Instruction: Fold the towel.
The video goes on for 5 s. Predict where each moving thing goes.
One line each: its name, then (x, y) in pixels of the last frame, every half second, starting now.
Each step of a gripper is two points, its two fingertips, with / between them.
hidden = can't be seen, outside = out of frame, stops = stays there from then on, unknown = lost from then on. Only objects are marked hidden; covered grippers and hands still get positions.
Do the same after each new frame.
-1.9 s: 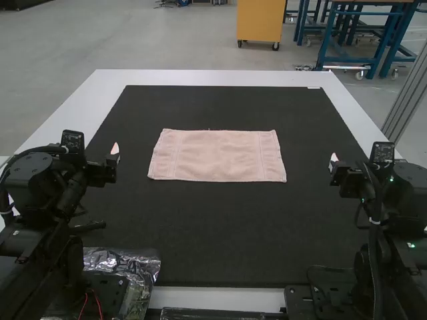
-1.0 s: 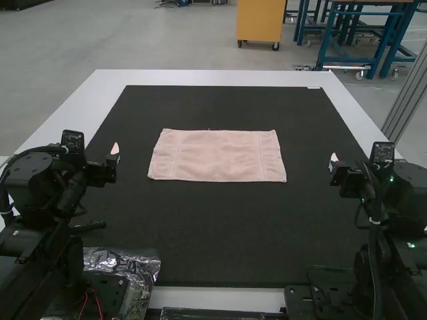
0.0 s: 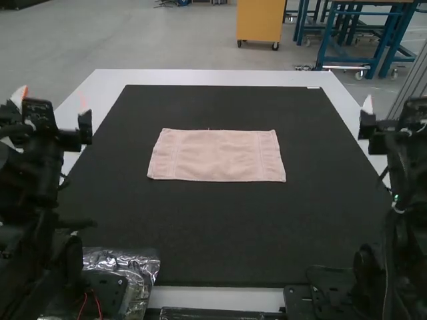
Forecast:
robot's left gripper: (33, 91)/(85, 97) (92, 75)/(128, 75) (127, 126)/(153, 120) (135, 137)/(159, 135) (143, 141)/(165, 140) (144, 142)/(166, 142) (159, 140)/(159, 140) (161, 137)/(161, 137) (156, 126)/(156, 126) (151, 130)/(151, 130) (148, 140)/(148, 140)
robot's right gripper: (371, 96)/outside (328, 83)/(363, 82) (295, 125)/(321, 126) (265, 136)/(288, 135) (261, 143)/(282, 141) (260, 143)/(280, 140) (273, 141)/(273, 141) (271, 135)/(271, 135) (281, 128)/(281, 128) (283, 130)/(283, 130) (285, 148)/(285, 148)

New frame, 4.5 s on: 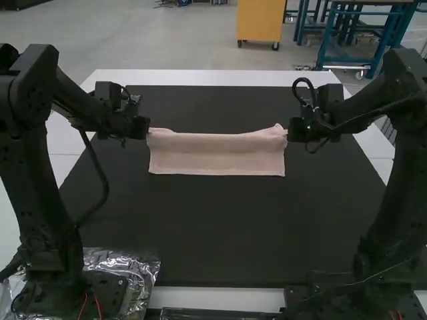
pink towel: (217, 153) (217, 157) (217, 161) (218, 164) (218, 163) (231, 165) (241, 163) (232, 162) (221, 161) stops
robot's left gripper: (151, 130)/(151, 130) (148, 140)/(148, 140) (134, 158)/(159, 161) (133, 143)/(158, 144) (133, 144)/(158, 145) (129, 142)/(155, 142) (126, 138)/(153, 139) (120, 133)/(148, 134) (118, 137)/(146, 139) (118, 134)/(146, 135) (108, 126)/(140, 128)
robot's right gripper: (283, 130)/(283, 130) (285, 148)/(285, 148) (277, 161)/(299, 161) (270, 153)/(291, 152) (268, 161)/(287, 160) (286, 164)/(286, 164) (305, 142)/(305, 142) (240, 144)/(240, 144) (208, 145)/(208, 145) (185, 142)/(197, 138) (201, 128)/(201, 128)

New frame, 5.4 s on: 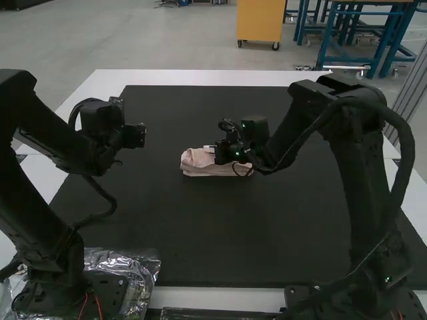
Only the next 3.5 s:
robot's left gripper: (110, 123)/(141, 125) (105, 114)/(138, 116) (91, 69)/(129, 72) (46, 9)/(97, 15) outside/(37, 5) outside/(33, 28) (48, 101)/(96, 102) (78, 144)/(117, 143)
robot's right gripper: (204, 146)/(204, 146) (207, 156)/(207, 156) (219, 87)/(237, 85) outside outside outside (344, 121)/(391, 117) (328, 156)/(368, 149)

